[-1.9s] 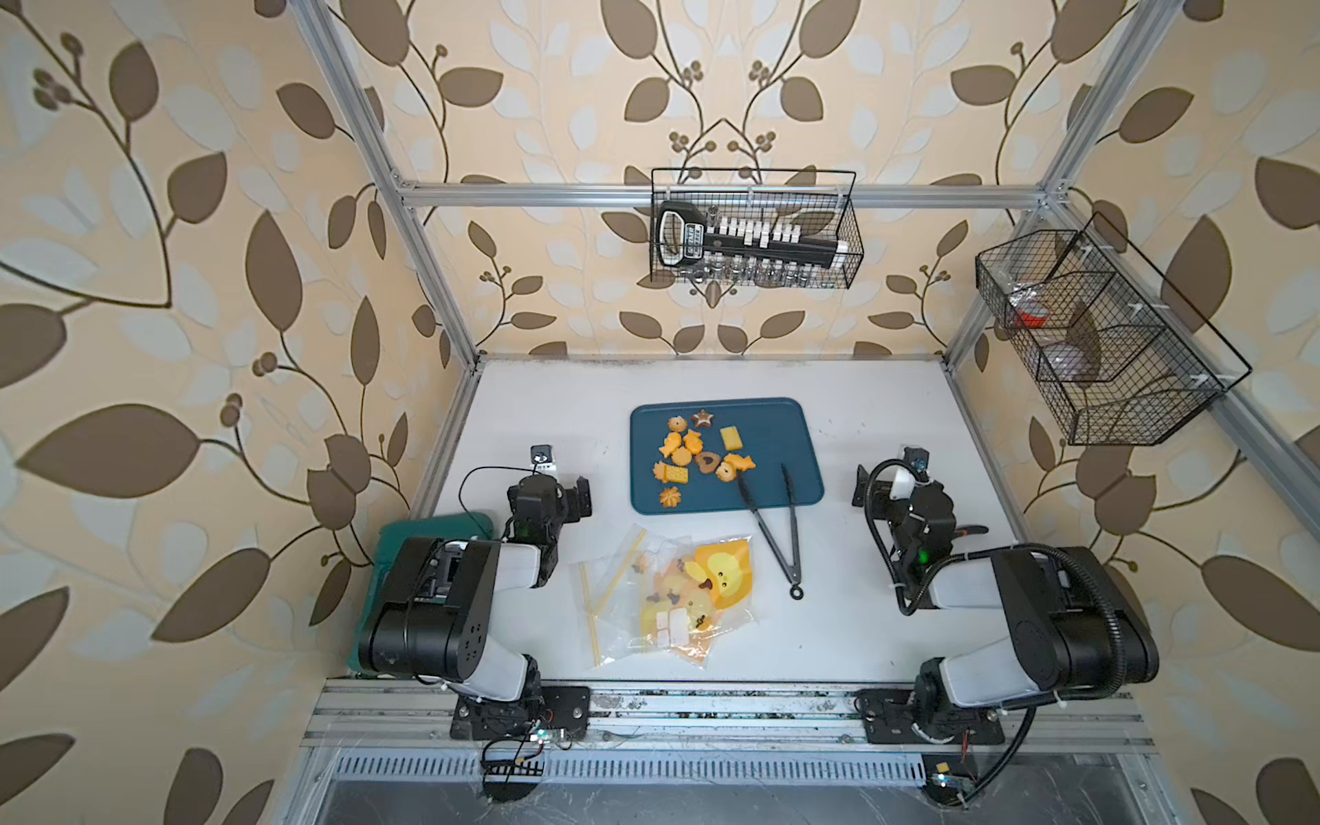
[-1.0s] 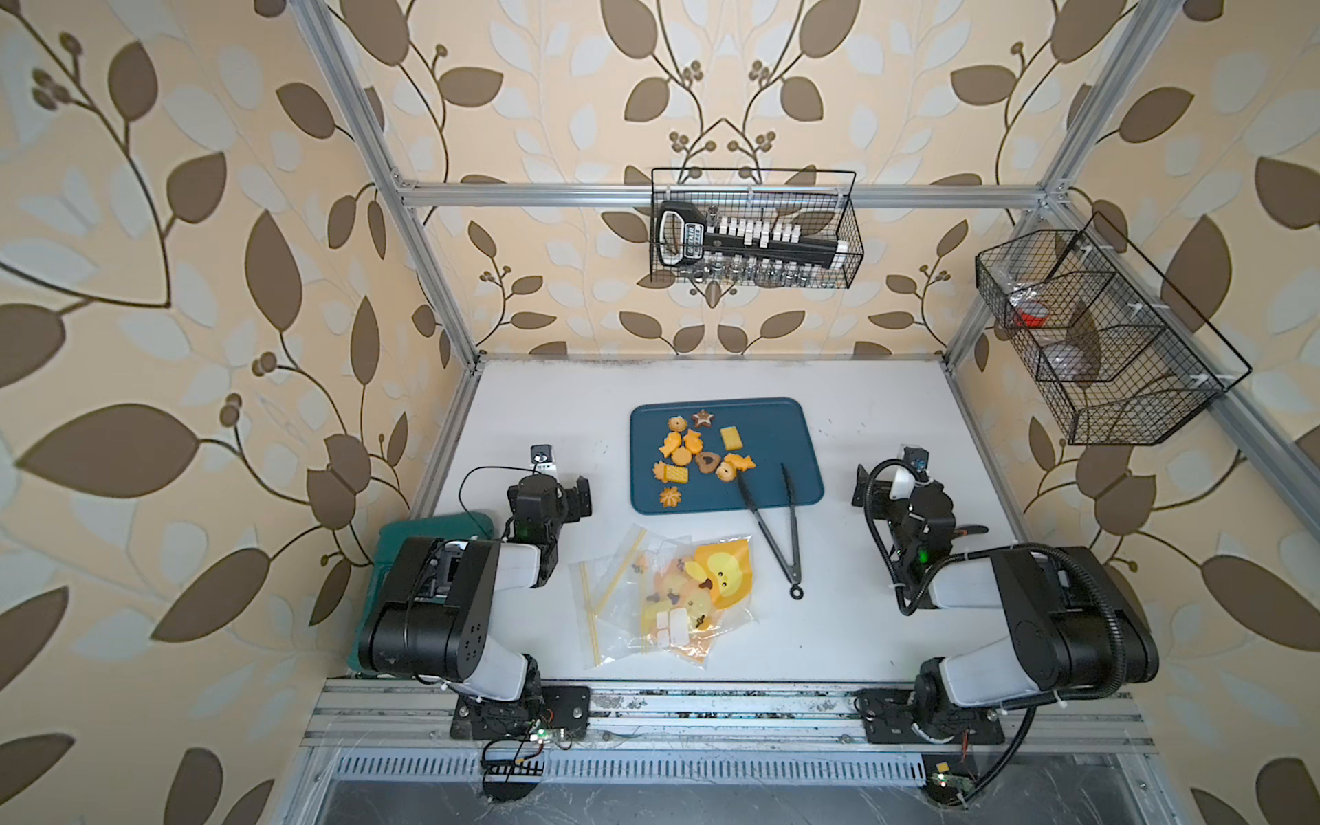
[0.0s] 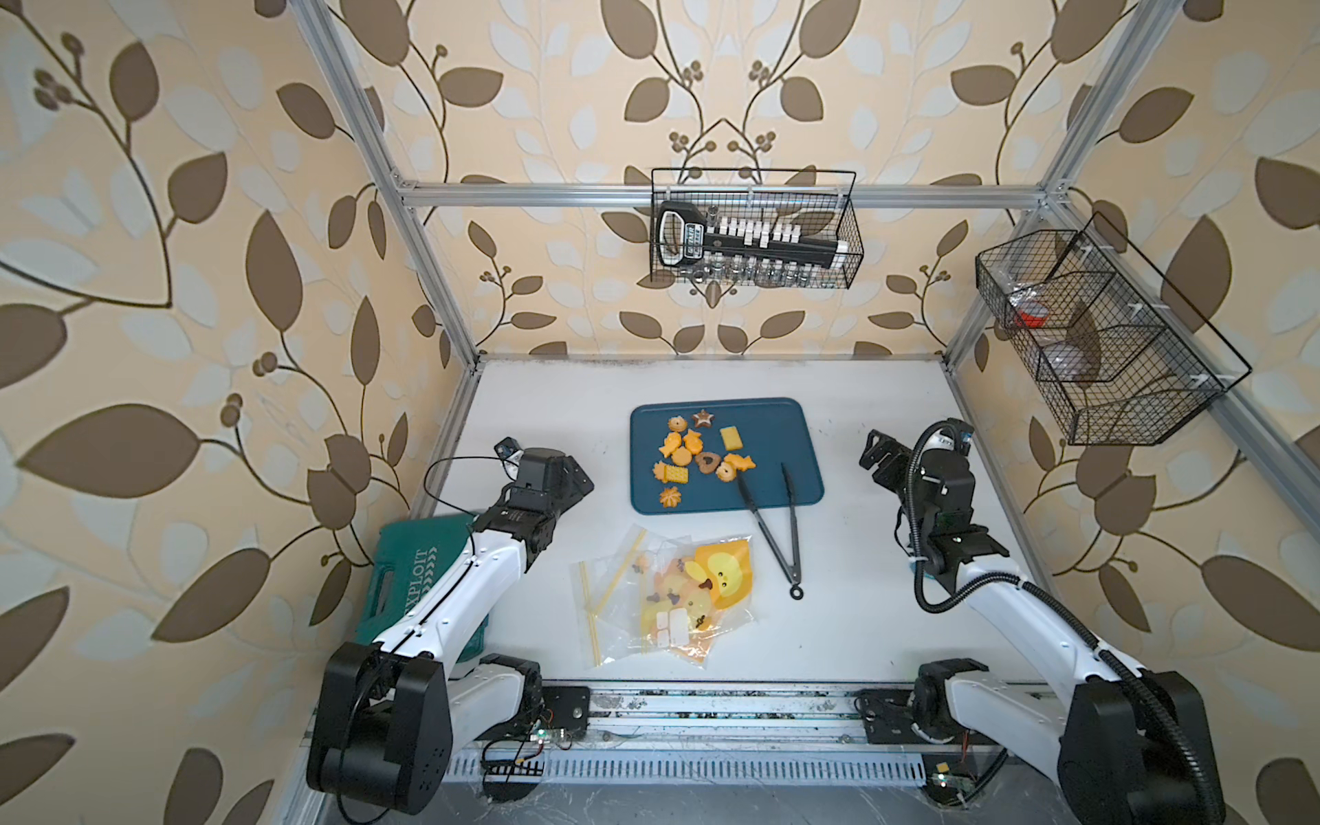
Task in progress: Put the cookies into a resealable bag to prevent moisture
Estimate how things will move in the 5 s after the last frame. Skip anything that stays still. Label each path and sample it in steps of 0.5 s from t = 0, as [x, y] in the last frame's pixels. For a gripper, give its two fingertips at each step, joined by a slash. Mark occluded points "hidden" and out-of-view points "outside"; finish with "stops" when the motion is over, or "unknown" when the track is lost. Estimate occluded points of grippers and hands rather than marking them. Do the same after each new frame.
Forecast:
clear resealable bag with yellow duck print: [691, 584] [691, 584] [691, 584] [691, 584] [708, 575] [738, 572] [745, 571] [745, 571] [745, 569] [749, 567] [728, 549]
robot's left gripper: [532, 502]/[575, 471] [608, 524]/[658, 509] [610, 537]/[659, 523] [614, 543]/[663, 531] [617, 546]/[661, 533] [641, 564]/[659, 558] [667, 573]/[675, 571] [677, 574]/[682, 573] [679, 572]/[695, 568] [695, 568]/[712, 562] [693, 568]/[700, 566]
robot's right gripper: [873, 433]/[916, 457] [787, 484]/[828, 494] [745, 550]/[779, 555] [725, 588]/[756, 592] [746, 572]/[747, 573] [789, 571]/[789, 571] stops

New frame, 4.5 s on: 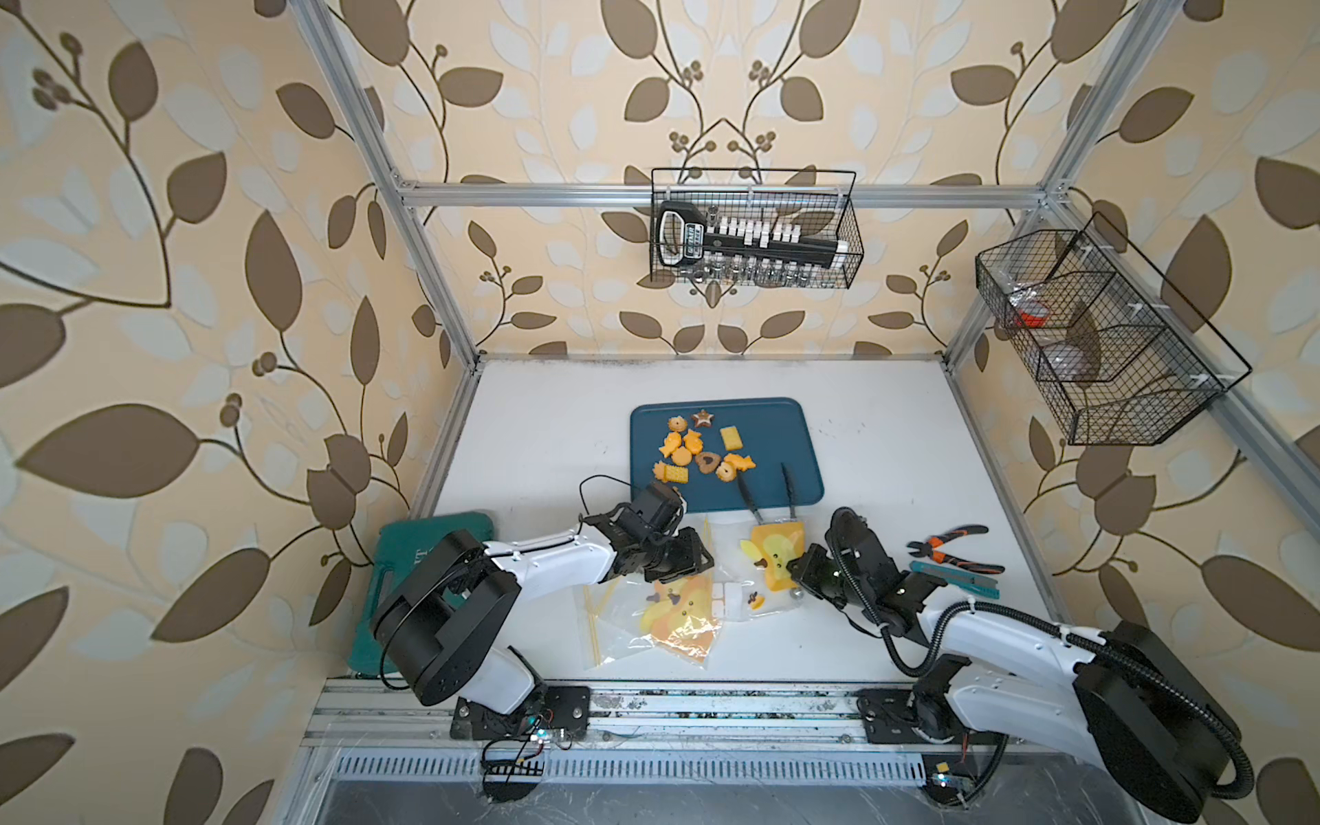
clear resealable bag with yellow duck print: [749, 567] [728, 549] [707, 531] [687, 514] [520, 466] [569, 518] [590, 511] stops
robot's left gripper: [695, 568]/[712, 562] [693, 568]/[700, 566] [695, 574]/[696, 574] [648, 520]/[649, 520] [513, 448]/[514, 448] [596, 491]/[597, 490] [613, 484]/[614, 483] stops
robot's right gripper: [789, 566]/[790, 567] [786, 565]/[787, 566] [784, 565]/[785, 565] [778, 527]/[809, 540] [781, 520]/[826, 527] [775, 535]/[821, 538] [759, 554]/[806, 549] [765, 551]/[797, 546] [765, 539]/[794, 535] stops

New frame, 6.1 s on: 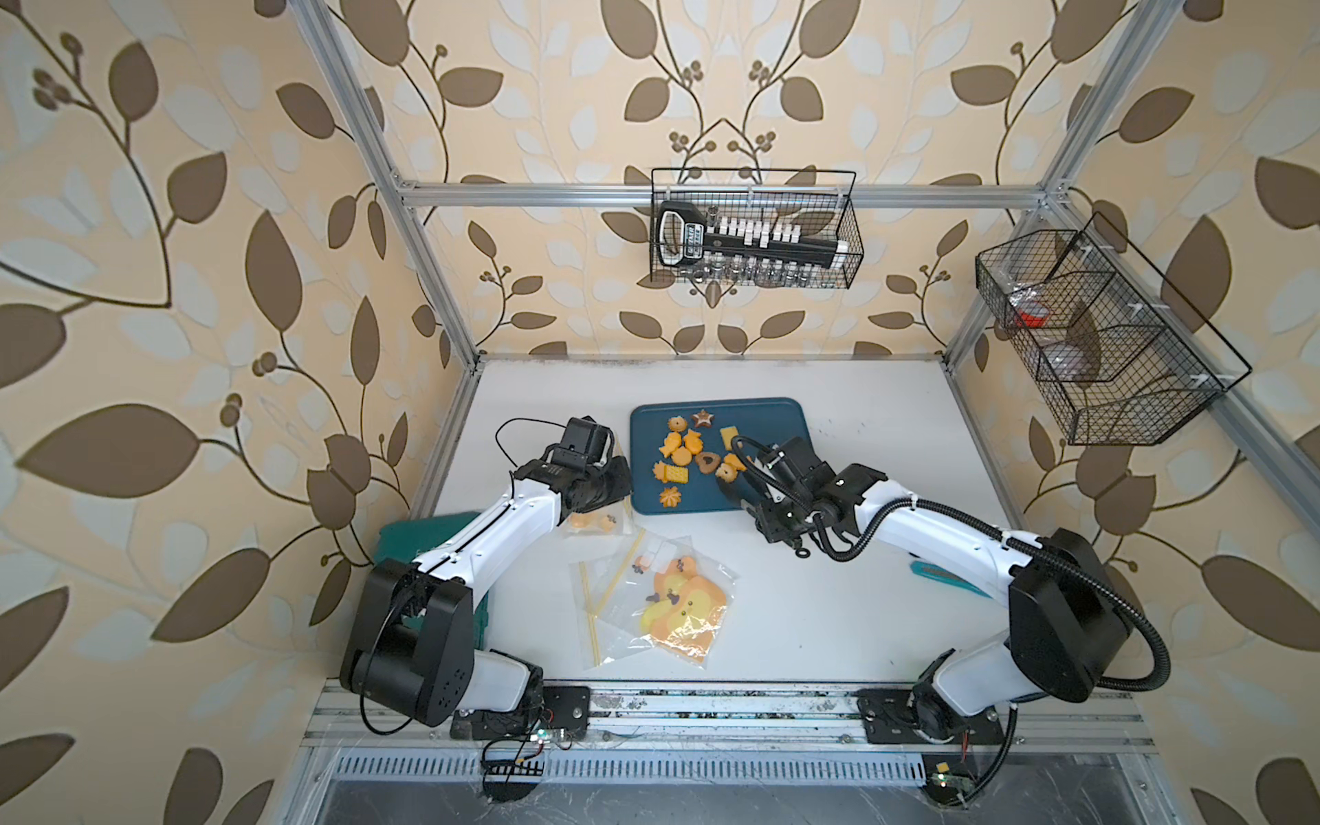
black kitchen tongs: [765, 493] [759, 493] [757, 489] [763, 487] [767, 485] [769, 481] [773, 478] [777, 475] [745, 481] [712, 486] [694, 487]
orange fish-shaped cookie: [734, 460] [730, 462] [732, 460] [738, 458] [740, 458] [738, 458] [746, 456] [753, 454] [712, 450] [674, 458] hidden
robot's left gripper: [623, 485]/[624, 484] [624, 486]/[625, 486] [623, 487]/[624, 486] [624, 486]/[625, 485] [626, 483]/[627, 483] [628, 484]/[629, 483] [629, 486]/[630, 486] [629, 487]/[630, 487] [640, 474]/[641, 474] [650, 477]/[651, 477] [653, 479]/[654, 479]
robot's right gripper: [758, 526]/[780, 518] [752, 525]/[774, 518] [751, 520]/[764, 515] [754, 512]/[763, 509] [756, 509]/[771, 505] [766, 510]/[793, 502] [761, 503]/[778, 497] [772, 500]/[783, 497] [741, 498]/[751, 492] [704, 499]/[712, 491] [703, 507]/[711, 499]

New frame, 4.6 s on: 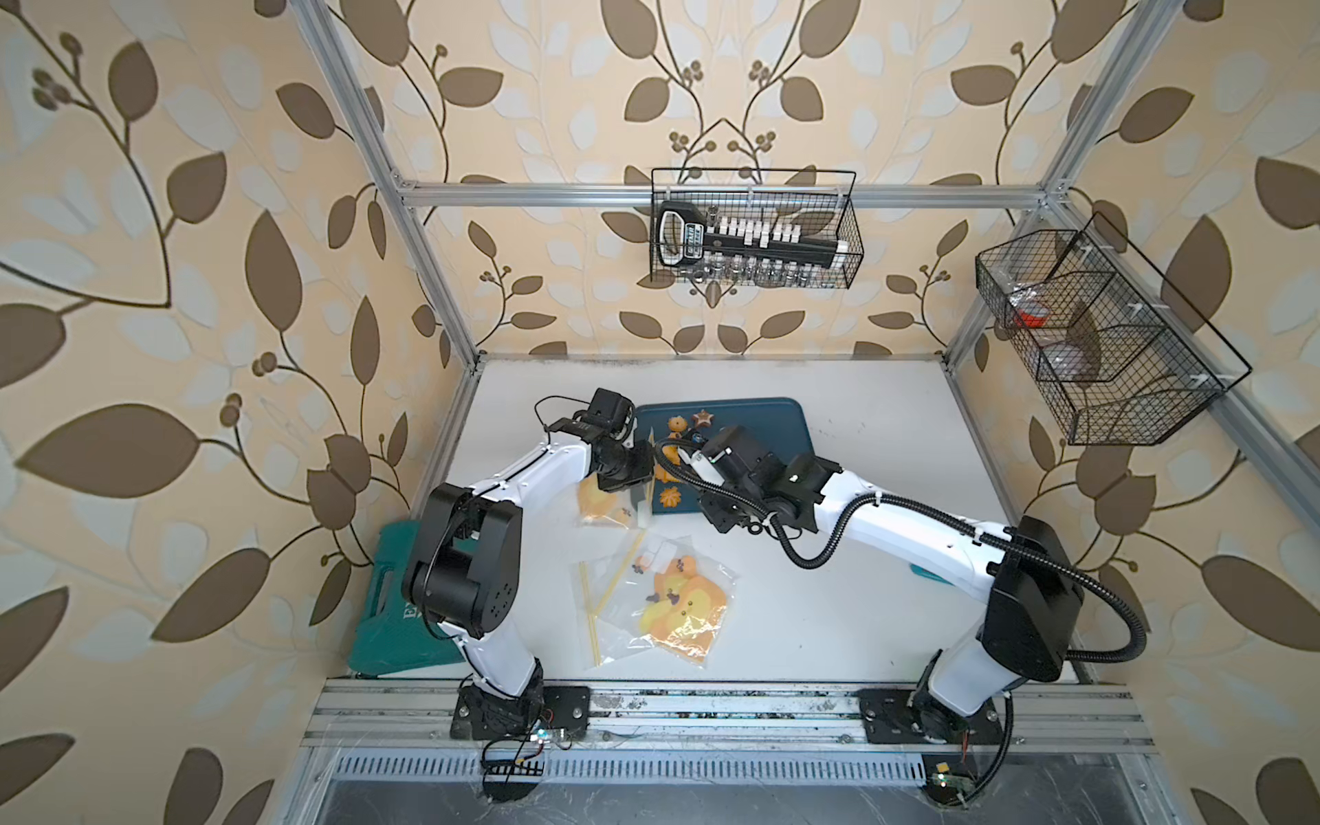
black kitchen tongs: [705, 487] [691, 487] [676, 495] [675, 491] [673, 486] [684, 483] [696, 481] [693, 481] [695, 480] [703, 481] [728, 489]
orange fish-shaped cookie: [666, 460] hidden hidden hidden hidden hidden hidden hidden hidden [642, 491] [646, 493]
robot's right gripper: [702, 500]/[711, 493] [706, 510]/[714, 502] [707, 521]/[712, 511] [702, 521]/[708, 510] [705, 515]/[710, 506] [702, 508]/[708, 499] [700, 512]/[706, 504] [700, 506]/[707, 498] [694, 511]/[706, 496] [704, 507]/[723, 487] [728, 511]/[741, 498]

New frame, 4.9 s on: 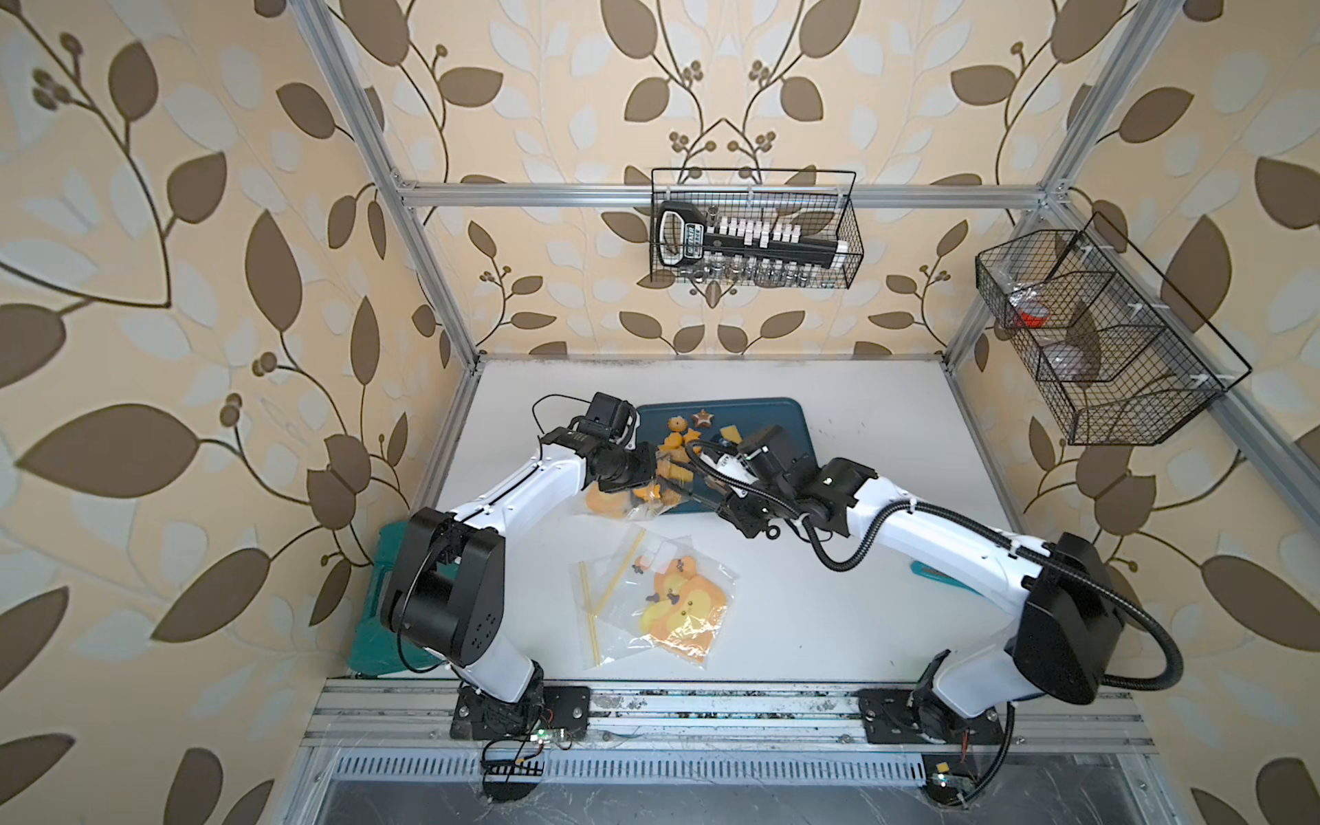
black kitchen tongs: [720, 489] [763, 489] [744, 472] [742, 472] [745, 474] [736, 472] [722, 484] [708, 495] [692, 495] [681, 523] [679, 530]
brown heart-shaped cookie: [703, 462] [703, 462] [705, 460] [705, 460] [705, 462] [707, 458] [688, 465] [668, 473] [653, 479] [643, 484] [641, 485]
robot's right gripper: [717, 511]/[731, 497] [759, 505]/[777, 496] [738, 495]/[757, 485] [737, 497]/[757, 487] [738, 501]/[759, 492] [734, 495]/[748, 488] [748, 479]/[759, 473] [716, 510]/[725, 501] [694, 521]/[711, 504] [726, 506]/[741, 493] [703, 553]/[729, 525]

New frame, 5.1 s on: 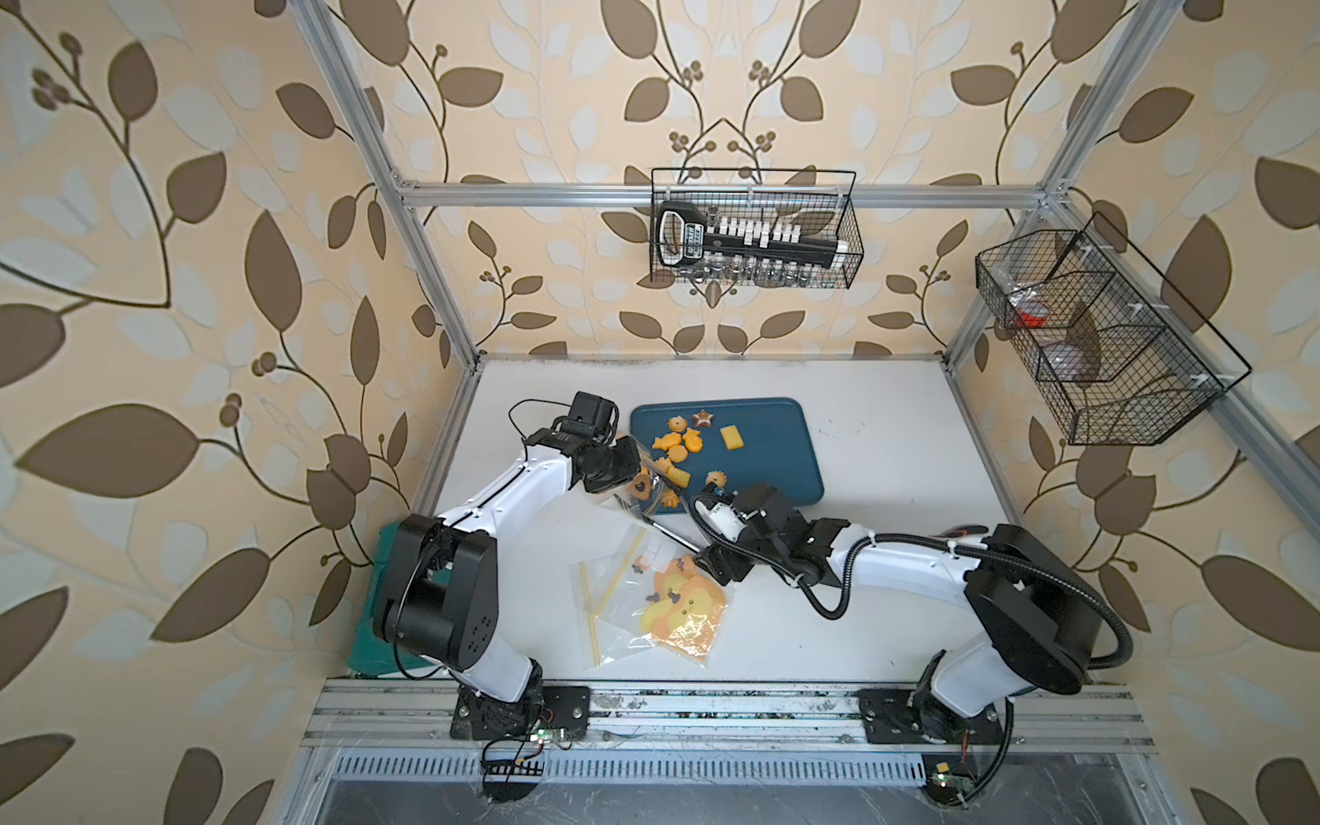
black kitchen tongs: [679, 530] [679, 529] [681, 520] [698, 511] [726, 501] [744, 485] [724, 488] [721, 488] [724, 486] [729, 484] [740, 478]
orange fish-shaped cookie: [625, 485] [625, 485] [625, 485] [623, 486] [611, 488] [591, 491] stops
brown heart-shaped cookie: [641, 485] [641, 485] [641, 485] [641, 487] [630, 487] [606, 485] [602, 488] [603, 490] stops
yellow rectangular cookie: [679, 476] [679, 476] [679, 476] [679, 476] [679, 476] [679, 476] [679, 476] [682, 475] [689, 471] [693, 466] [687, 441]
robot's left gripper: [634, 470]/[635, 470] [634, 470]/[635, 470] [634, 471]/[635, 471] [634, 472]/[634, 471] [624, 471]/[625, 470] [604, 455]/[605, 454] [607, 457]/[608, 456] [609, 460]/[610, 460] [612, 461]/[613, 460] [614, 464]/[615, 463] [625, 471]/[626, 471]
robot's right gripper: [695, 560]/[721, 531] [682, 552]/[707, 526] [681, 544]/[698, 527] [697, 532]/[714, 518] [743, 510]/[762, 500] [731, 510]/[749, 502] [716, 520]/[734, 508] [717, 518]/[734, 508] [719, 516]/[738, 505] [726, 511]/[737, 505] [719, 500]/[729, 493]

